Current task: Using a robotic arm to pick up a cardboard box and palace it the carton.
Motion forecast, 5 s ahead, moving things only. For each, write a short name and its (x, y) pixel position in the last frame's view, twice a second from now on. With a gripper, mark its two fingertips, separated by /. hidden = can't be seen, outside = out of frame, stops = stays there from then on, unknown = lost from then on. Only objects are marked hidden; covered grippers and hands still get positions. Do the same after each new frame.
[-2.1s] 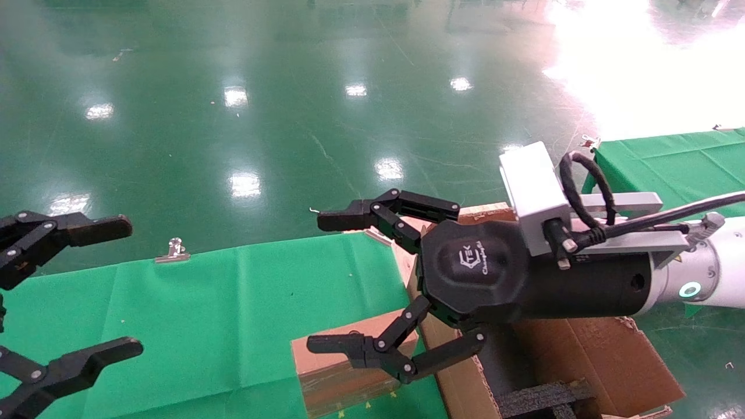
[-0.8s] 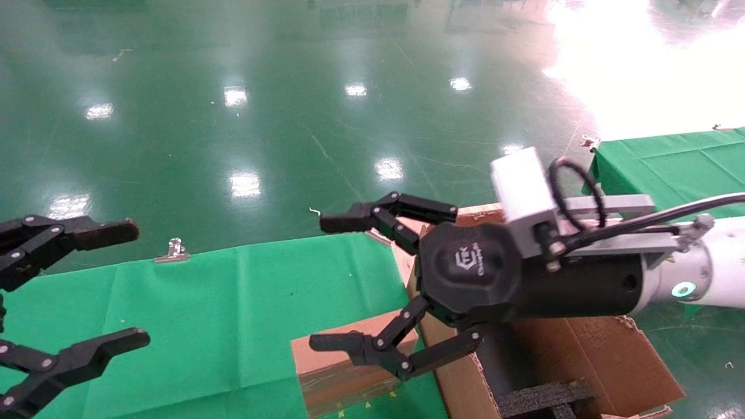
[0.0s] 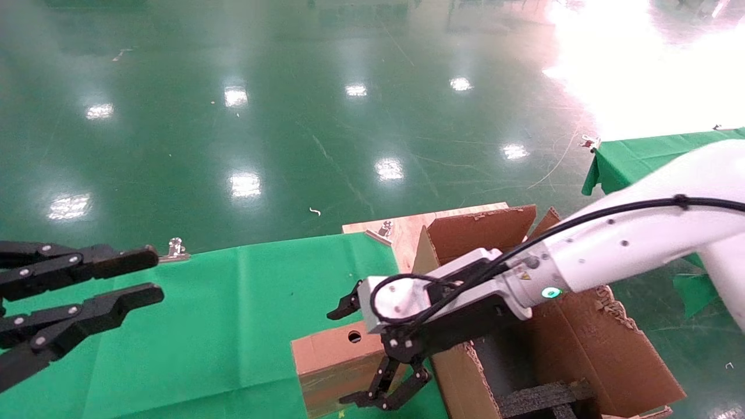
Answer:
small brown cardboard box: (353, 363) (353, 363) (353, 363) (353, 363) (353, 366) (343, 326) (332, 256) (365, 186) (504, 200) (581, 232) (570, 233)
robot's left gripper: (69, 313)/(64, 271) (71, 295)/(70, 285) (71, 293)/(70, 287) (70, 305)/(67, 276) (60, 333)/(53, 257) (47, 354)/(39, 247) (43, 359)/(35, 245) stops
robot's right gripper: (347, 396)/(334, 329) (366, 379)/(348, 323) (377, 379)/(354, 326) (376, 377)/(355, 327) (370, 372)/(355, 336) (358, 352)/(351, 334) (344, 250)/(341, 233) (381, 180)/(379, 163) (507, 187)/(507, 171) (588, 218)/(589, 203) (587, 224)/(589, 209)

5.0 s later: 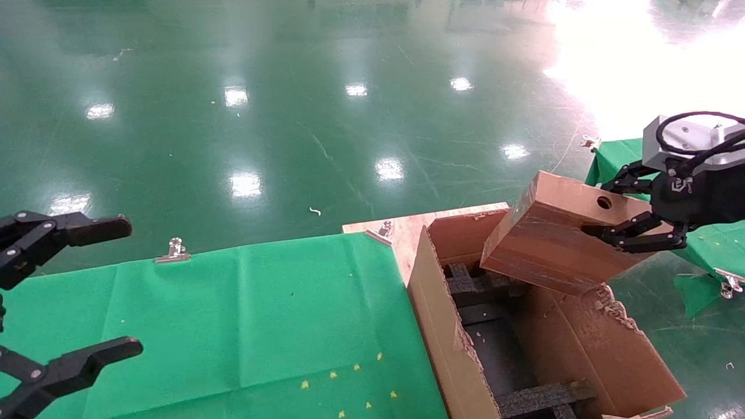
small brown cardboard box: (570, 233) (585, 230) (593, 267) (599, 290) (601, 295) (601, 304) (591, 304) (583, 292) (579, 300) (570, 314) (565, 321)
robot's right gripper: (587, 224)/(589, 209) (594, 226)/(600, 214) (606, 255)/(618, 250) (603, 269)/(616, 267) (608, 272)/(621, 270) (605, 284)/(618, 282) (593, 285)/(605, 282) (586, 269)/(598, 266) (581, 277)/(591, 275) (572, 294)/(582, 292) (566, 316)/(575, 314)

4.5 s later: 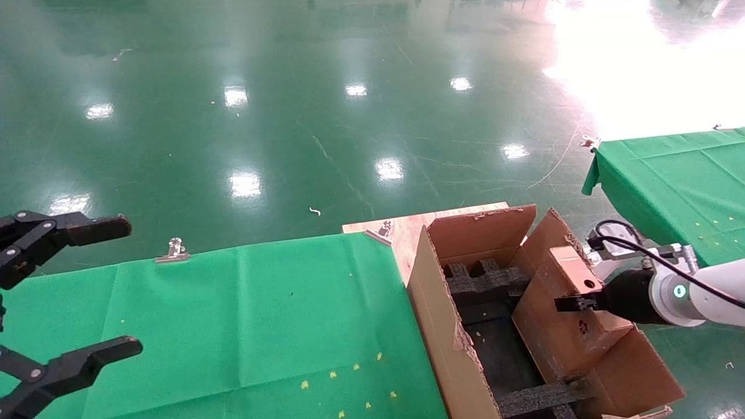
small brown cardboard box: (570, 314) (565, 321) (560, 328) (556, 332) (555, 333) (554, 334) (547, 336) (540, 337) (533, 339) stops
robot's right gripper: (572, 294)/(582, 292) (566, 316)/(575, 314) (557, 326)/(566, 324) (554, 333)/(562, 332) (553, 335)/(561, 333) (551, 332)/(566, 329) (542, 316)/(572, 310) (490, 244)/(528, 238) (433, 203)/(472, 196) (417, 218)/(454, 208) (372, 255)/(404, 233)

